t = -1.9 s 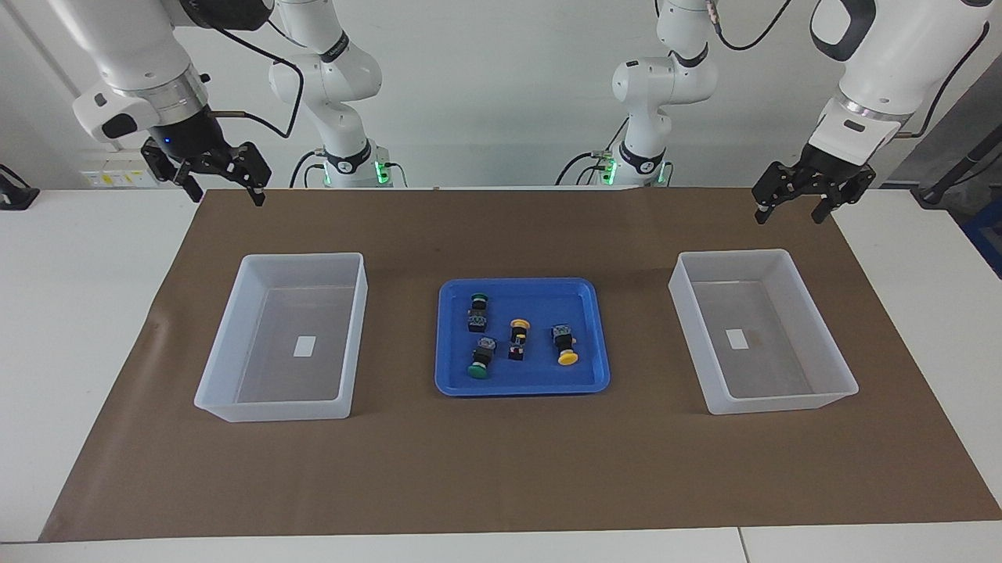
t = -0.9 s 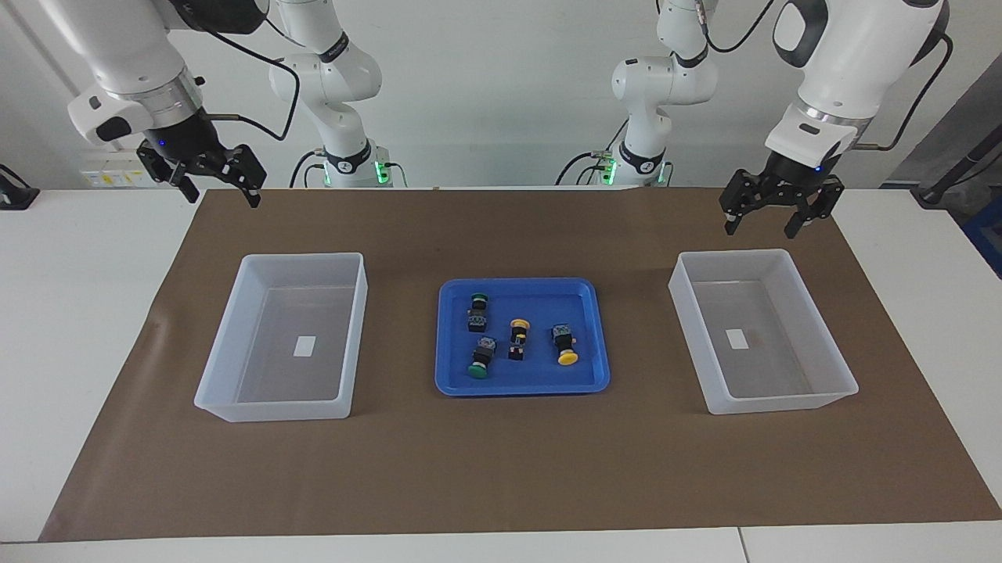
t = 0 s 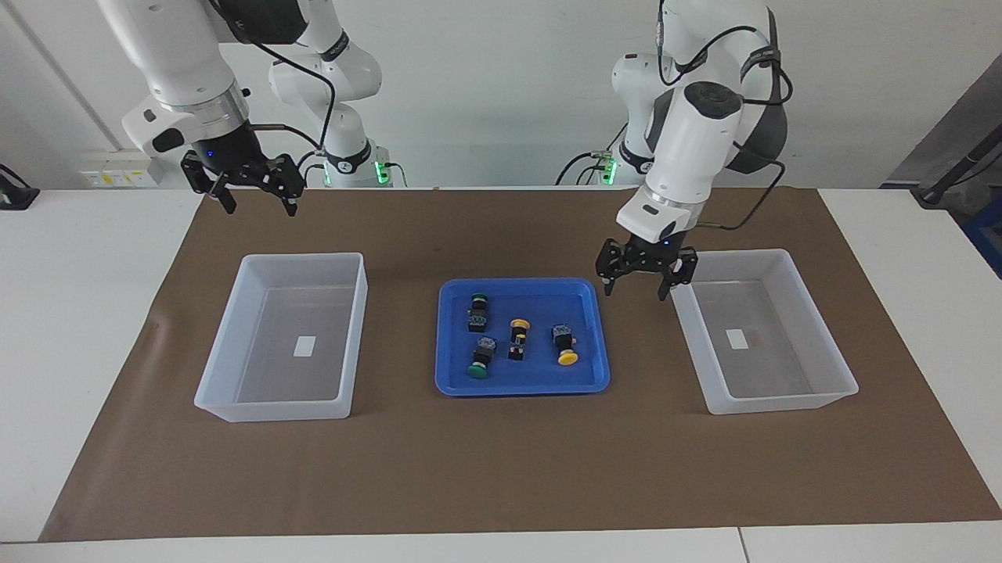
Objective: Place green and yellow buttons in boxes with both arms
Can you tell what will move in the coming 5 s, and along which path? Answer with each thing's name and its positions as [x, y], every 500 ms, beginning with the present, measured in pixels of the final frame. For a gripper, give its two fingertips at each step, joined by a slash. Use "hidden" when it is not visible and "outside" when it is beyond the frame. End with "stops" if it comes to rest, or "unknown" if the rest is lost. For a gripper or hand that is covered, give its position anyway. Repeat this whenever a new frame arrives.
yellow button: [564, 346] [564, 346] [564, 346] [564, 346] [565, 346] [602, 340] [686, 329] [749, 330] [762, 341] [754, 366] [748, 374]
green button: [478, 313] [478, 313] [478, 313] [478, 313] [478, 313] [478, 313] [478, 313] [478, 313] [477, 313] [461, 313] [377, 306]
robot's left gripper: [610, 293]/[659, 297] [576, 301]/[621, 306] [555, 327]/[598, 329] [554, 333]/[595, 334] [552, 338]/[570, 338] [571, 334]/[589, 334] [675, 317]/[694, 315] [742, 318]/[762, 317] [747, 327]/[767, 327] [738, 359]/[757, 358] [736, 360]/[780, 359]
robot's right gripper: [234, 209]/[290, 212] [235, 209]/[292, 212] [235, 209]/[292, 211] [235, 209]/[292, 211] [250, 218]/[306, 220] [349, 263]/[401, 268] [446, 305]/[490, 309] [457, 314]/[498, 317] [467, 319]/[493, 321] [465, 314]/[483, 316] [375, 307]/[396, 309]

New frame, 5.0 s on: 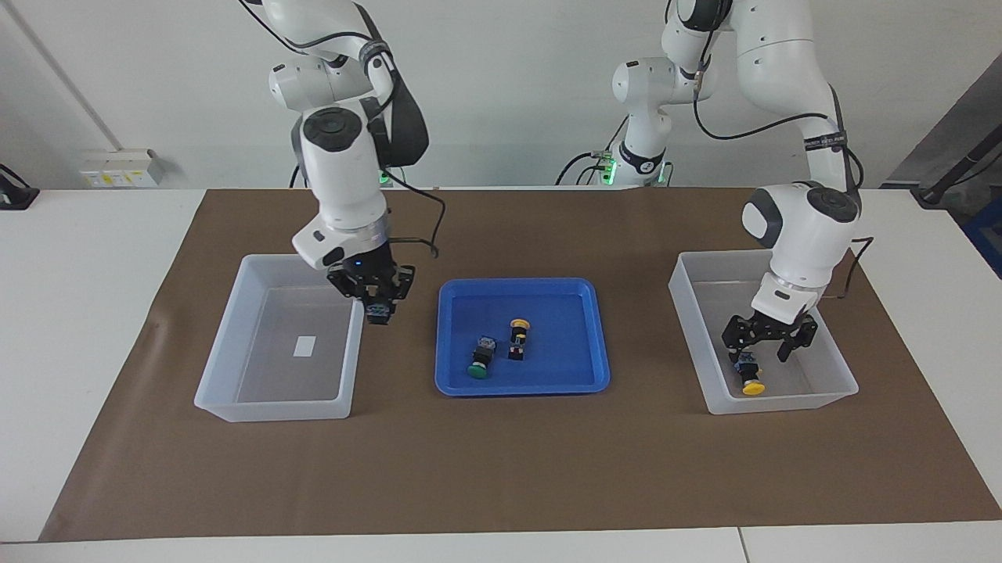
green button: [377, 306] [288, 325] [285, 346] [294, 350] stops
yellow button: [518, 339] [518, 339] [518, 339] [518, 339] [526, 340] [599, 336] [727, 333] [787, 351] [778, 365] stops
green button: [482, 357] [482, 357] [482, 357] [482, 357] [482, 357] [482, 357] [482, 357] [482, 357] [482, 357] [457, 340] [366, 317]
robot's left gripper: [736, 360]/[780, 359] [678, 327]/[727, 329] [565, 317]/[611, 321] [507, 336]/[546, 340] [516, 346]/[530, 348] [569, 336]/[585, 337] [730, 338]/[746, 336] [781, 352]/[797, 351] [760, 366]/[793, 364] [757, 338]/[804, 336] [731, 269]/[779, 267]
robot's right gripper: [375, 307]/[396, 309] [273, 328]/[295, 327] [276, 351]/[297, 350] [263, 350]/[311, 346] [292, 327]/[342, 326] [367, 318]/[413, 325] [441, 335]/[483, 346] [468, 342]/[508, 352] [476, 350]/[497, 356] [465, 337]/[484, 343] [353, 299]/[375, 300]

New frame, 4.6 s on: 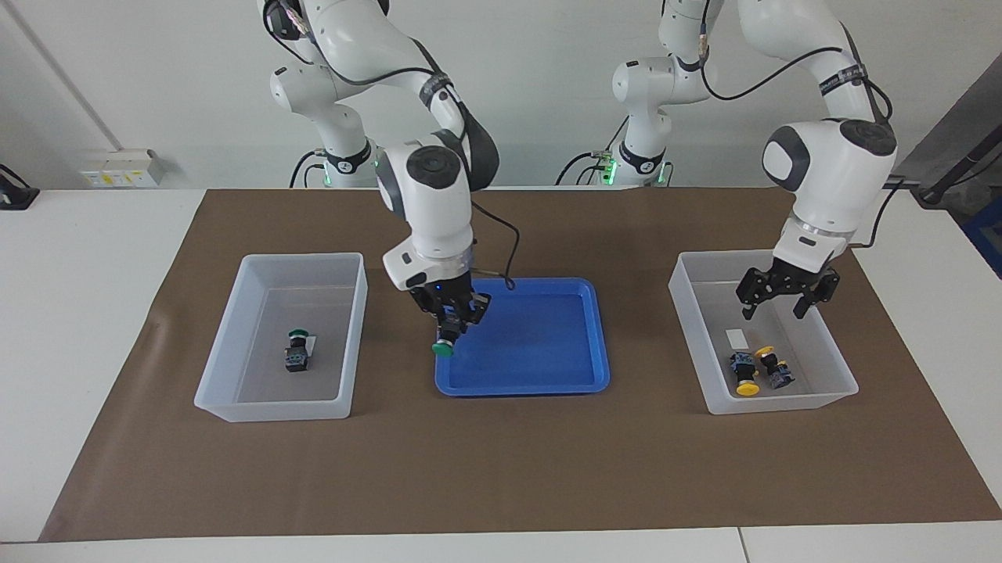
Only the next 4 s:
green button: [448, 335] [337, 310] [301, 310] [311, 315] [324, 324] stops
robot's left gripper: [751, 317]/[798, 316] [735, 256]/[785, 255] [779, 227]/[832, 224] [767, 223]/[819, 220] [758, 210]/[809, 208] [769, 215]/[820, 211] stops
robot's right gripper: [443, 326]/[463, 330] [326, 298]/[349, 298] [293, 302]/[313, 299] [302, 309]/[321, 306] [305, 313]/[335, 311] [270, 286]/[321, 282] [221, 220]/[280, 217] [202, 198]/[262, 197] [203, 198]/[263, 197]

